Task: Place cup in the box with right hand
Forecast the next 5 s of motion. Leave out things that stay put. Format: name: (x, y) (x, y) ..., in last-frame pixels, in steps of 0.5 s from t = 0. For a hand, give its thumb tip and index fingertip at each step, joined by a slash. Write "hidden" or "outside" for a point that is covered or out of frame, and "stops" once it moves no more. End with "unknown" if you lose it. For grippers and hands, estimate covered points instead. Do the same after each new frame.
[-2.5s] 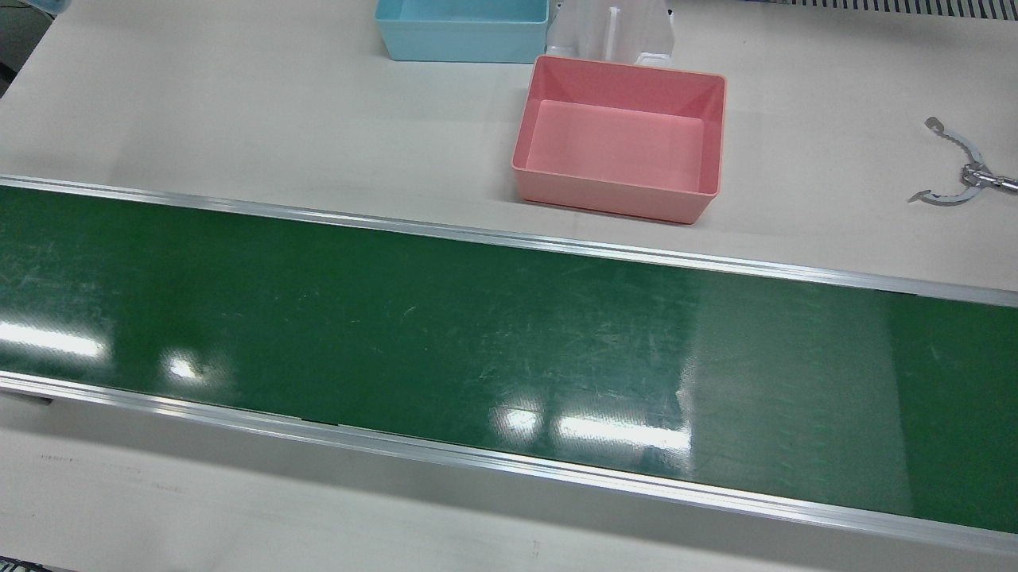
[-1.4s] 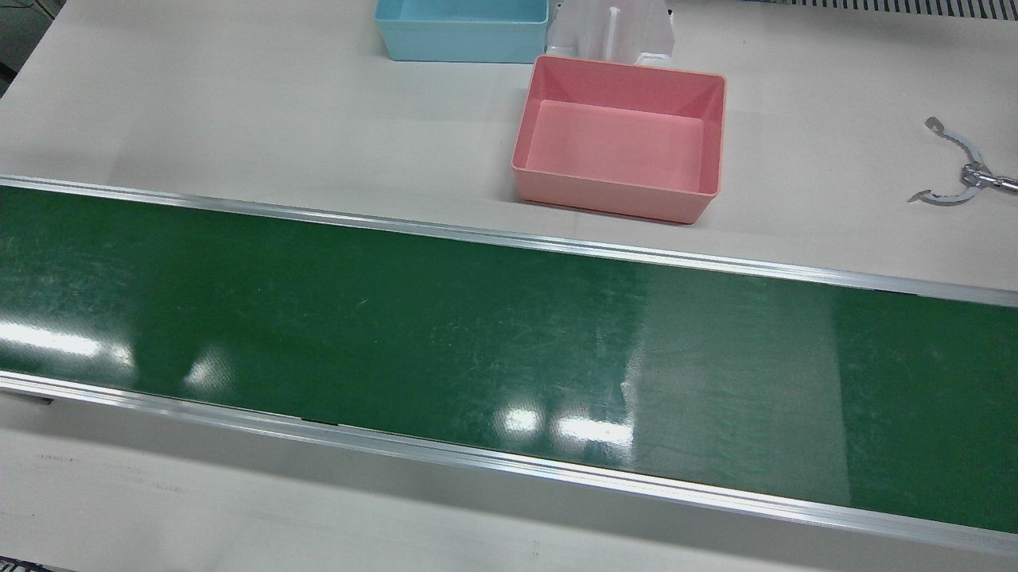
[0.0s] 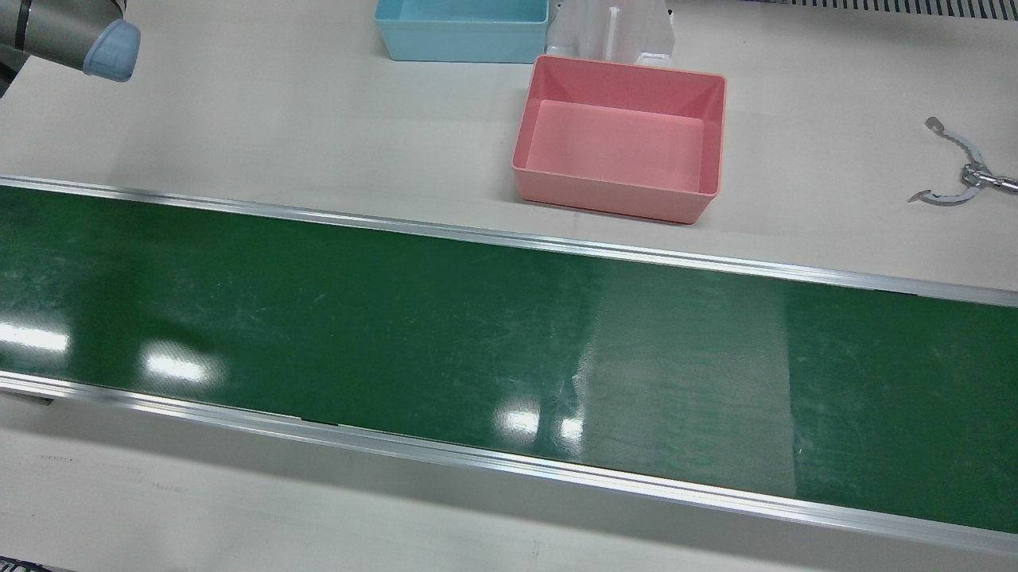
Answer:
light blue plastic cup: hidden hidden hidden hidden hidden hidden (1010, 404) (1005, 397) (997, 389) (982, 382) (964, 377)
white and black robot hand: outside outside (186, 192)/(89, 345) (183, 196)/(83, 348) (176, 203)/(72, 353) (172, 206)/(69, 360) (171, 205)/(74, 369) (171, 204)/(88, 369) (172, 203)/(103, 367) (172, 198)/(101, 364) (172, 198)/(94, 366)

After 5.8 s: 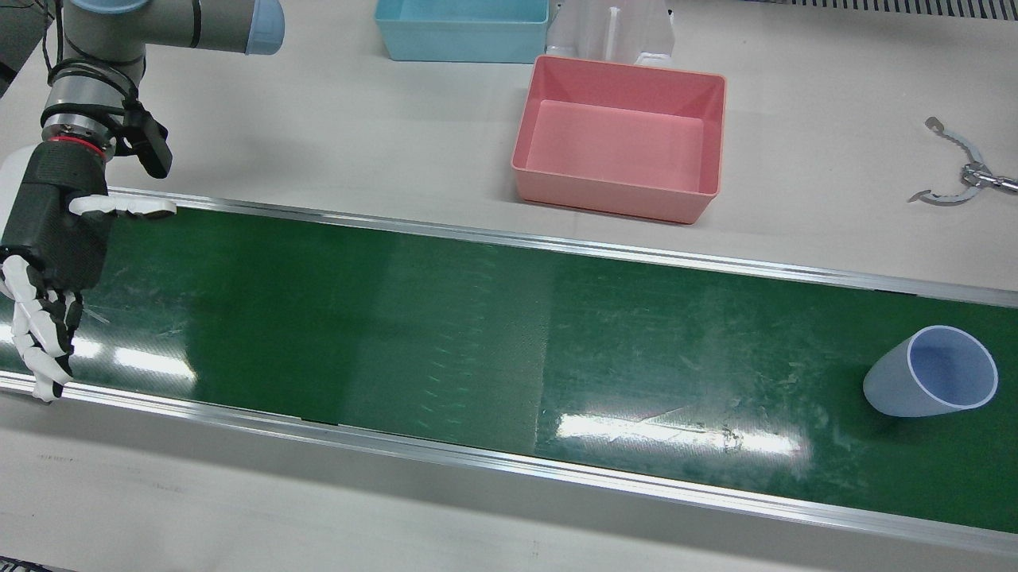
light blue plastic cup: (931, 372) (906, 368) (882, 365) (859, 361) (836, 358) (813, 355) (789, 351) (765, 348) (741, 344) (718, 341) (695, 338)
white and black robot hand: (175, 208)/(68, 380) (183, 211)/(77, 371) (191, 214)/(86, 363) (203, 216)/(100, 364) (218, 218)/(117, 369) (232, 221)/(135, 373) (247, 227)/(155, 378) (262, 232)/(175, 383) (281, 232)/(198, 385) (294, 232)/(213, 385) (305, 231)/(223, 382)

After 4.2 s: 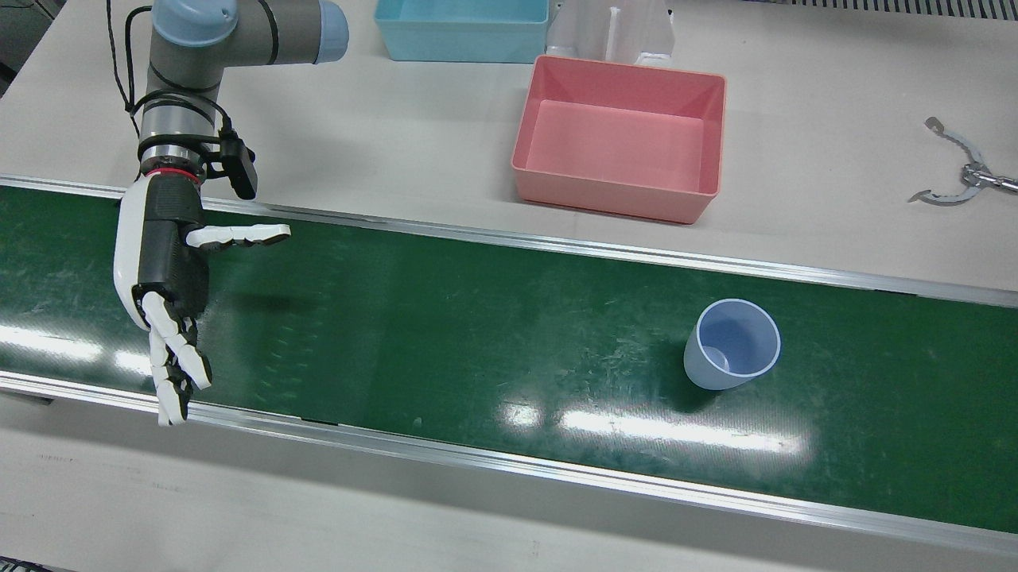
light blue plastic cup: (732, 343) (709, 340) (686, 336) (663, 333) (640, 330) (618, 327) (599, 324) (580, 322) (555, 319) (530, 316) (509, 313)
white and black robot hand: (288, 232)/(207, 386) (298, 231)/(217, 384) (309, 231)/(227, 381) (319, 231)/(237, 380) (329, 231)/(250, 379) (339, 232)/(263, 378) (341, 233)/(264, 379) (342, 234)/(261, 379) (351, 234)/(271, 377) (359, 234)/(281, 376) (370, 236)/(293, 376)

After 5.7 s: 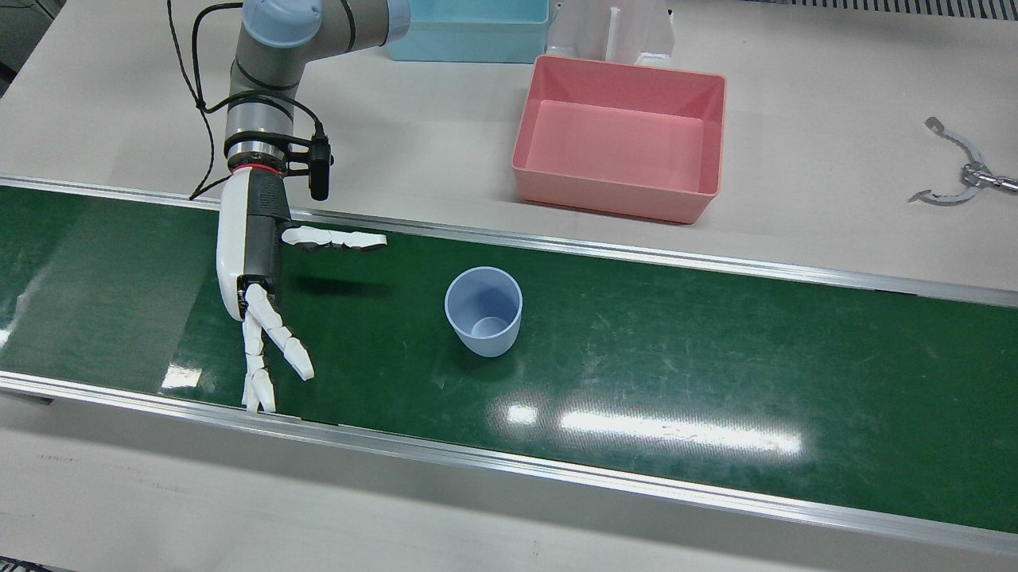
light blue plastic cup: (484, 310) (459, 307) (439, 304) (421, 301) (403, 299) (386, 296) (390, 292) (410, 281) (419, 227) (511, 145) (617, 58)
white and black robot hand: (385, 240)/(310, 378) (404, 240)/(333, 376) (416, 241)/(350, 375) (426, 243)/(365, 376) (435, 246)/(379, 376) (429, 274)/(388, 372) (426, 274)/(409, 356) (427, 250)/(439, 329) (432, 201)/(458, 274) (522, 125)/(557, 182) (627, 45)/(669, 83)

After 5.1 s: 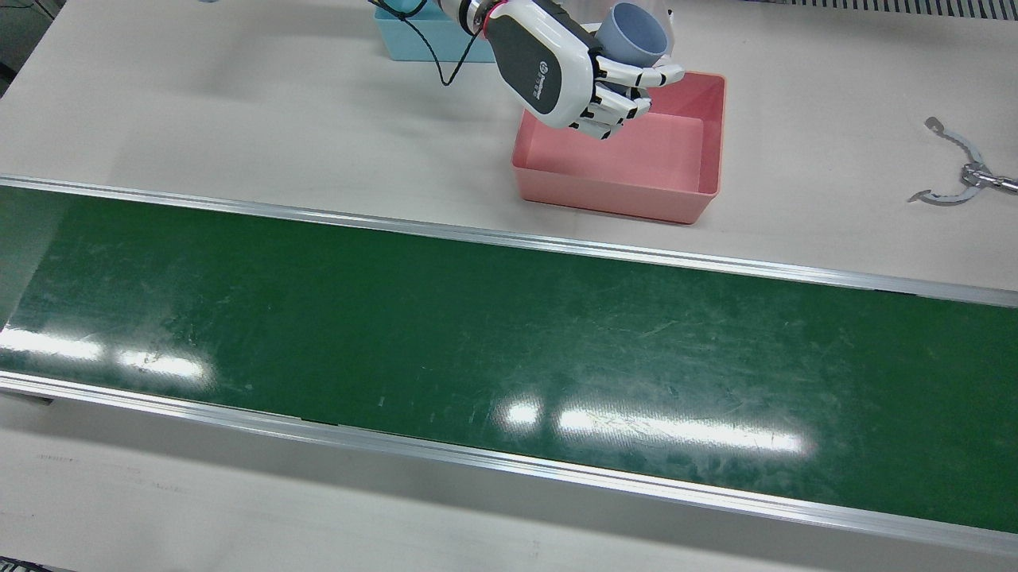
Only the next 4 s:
light blue plastic cup: (630, 48) (624, 53) (618, 59) (645, 119) (670, 172) stops
white and black robot hand: (639, 35)/(682, 71) (629, 28)/(674, 89) (618, 21)/(667, 107) (601, 15)/(637, 106) (524, 59)/(525, 149) (308, 221)/(235, 309) (183, 277)/(85, 364) (126, 251)/(40, 340) (75, 229)/(0, 318)

